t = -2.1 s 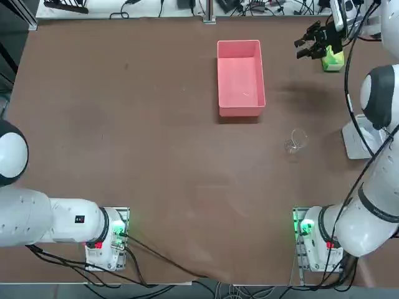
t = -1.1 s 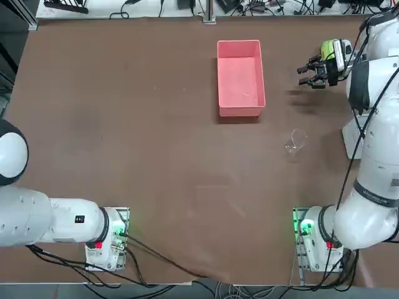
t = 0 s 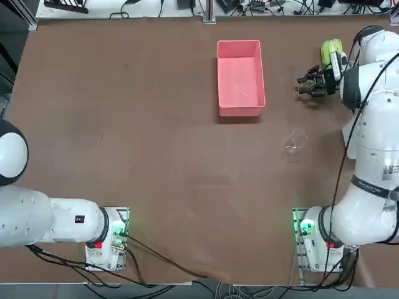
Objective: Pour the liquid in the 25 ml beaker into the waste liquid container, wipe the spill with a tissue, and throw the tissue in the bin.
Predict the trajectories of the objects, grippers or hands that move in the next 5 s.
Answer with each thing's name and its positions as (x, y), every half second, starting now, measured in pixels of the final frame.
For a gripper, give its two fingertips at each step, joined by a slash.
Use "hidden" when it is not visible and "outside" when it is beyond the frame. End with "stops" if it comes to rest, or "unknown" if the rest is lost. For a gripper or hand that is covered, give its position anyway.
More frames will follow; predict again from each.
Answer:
right gripper: (297, 80)/(299, 91) (298, 81)/(300, 92) (298, 80)/(300, 93) (300, 78)/(303, 94) (305, 78)/(307, 96) (315, 76)/(317, 93) (327, 69)/(329, 87) (336, 63)/(339, 80) (342, 56)/(344, 68) (341, 50)/(348, 57) (340, 44)/(352, 46)

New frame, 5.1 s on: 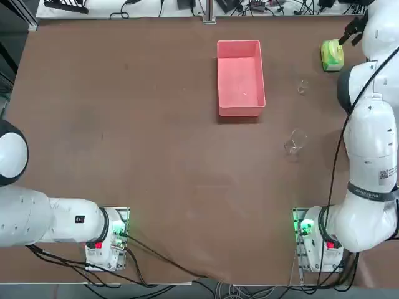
right gripper: (340, 42)/(353, 44) (339, 37)/(354, 39) (329, 38)/(344, 41) (323, 39)/(336, 42) (322, 41)/(335, 44) (325, 45)/(336, 48) (327, 47)/(338, 50) stops

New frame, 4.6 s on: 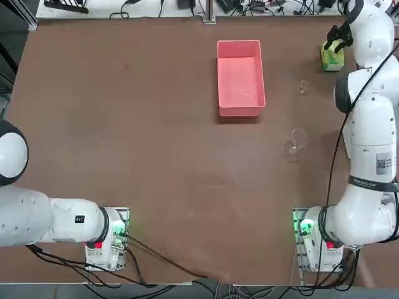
right gripper: (325, 49)/(336, 52) (327, 50)/(337, 53) (328, 52)/(338, 55) (328, 55)/(337, 57) (329, 56)/(337, 59) (330, 57)/(337, 60) stops

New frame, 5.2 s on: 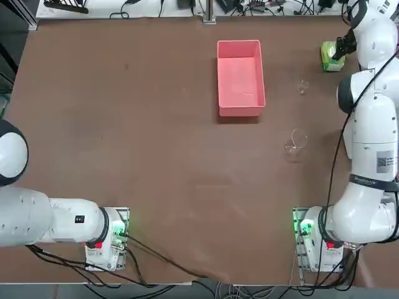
white tissue: (334, 52) (334, 52) (335, 51) (336, 50) (338, 47) (340, 43) (342, 39) (345, 36) (345, 33) (340, 29) (324, 28)
right gripper: (333, 58)/(336, 60) (333, 57)/(336, 59) (334, 54)/(337, 56) (336, 50)/(339, 52) (339, 44)/(342, 46) (343, 36)/(345, 38) (346, 30)/(348, 31) (349, 27)/(352, 28) (351, 21)/(354, 22) (347, 17)/(349, 18) (328, 15)/(330, 17)

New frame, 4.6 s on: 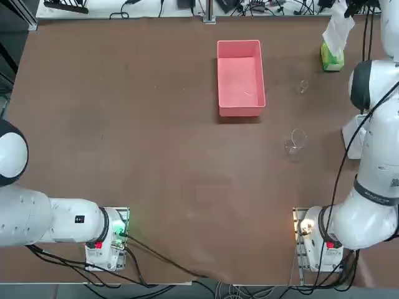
white tissue: (338, 27) (319, 28) (298, 36) (286, 42) (276, 55) (273, 63) (271, 69) (270, 71) (269, 72) stops
right gripper: (345, 16)/(347, 17) (322, 15)/(324, 16) (302, 22)/(304, 23) (289, 29)/(292, 30) (279, 41)/(282, 43) (276, 50)/(278, 52) (275, 57)/(277, 59) (274, 59)/(276, 61) (270, 61)/(272, 63) (267, 64)/(270, 66) (266, 65)/(269, 67)

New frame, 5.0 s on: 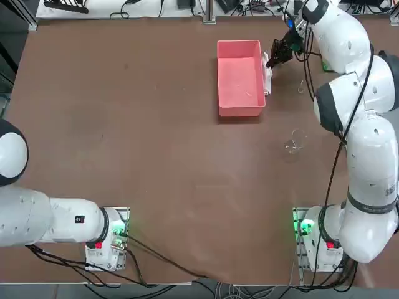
right gripper: (266, 65)/(269, 67) (266, 68)/(269, 70) (267, 71)/(269, 73) (268, 72)/(270, 74) (269, 74)/(271, 76) (266, 74)/(269, 76) (264, 76)/(267, 78) (264, 79)/(267, 81) (265, 81)/(268, 83) (266, 83)/(269, 85) (267, 84)/(270, 86)

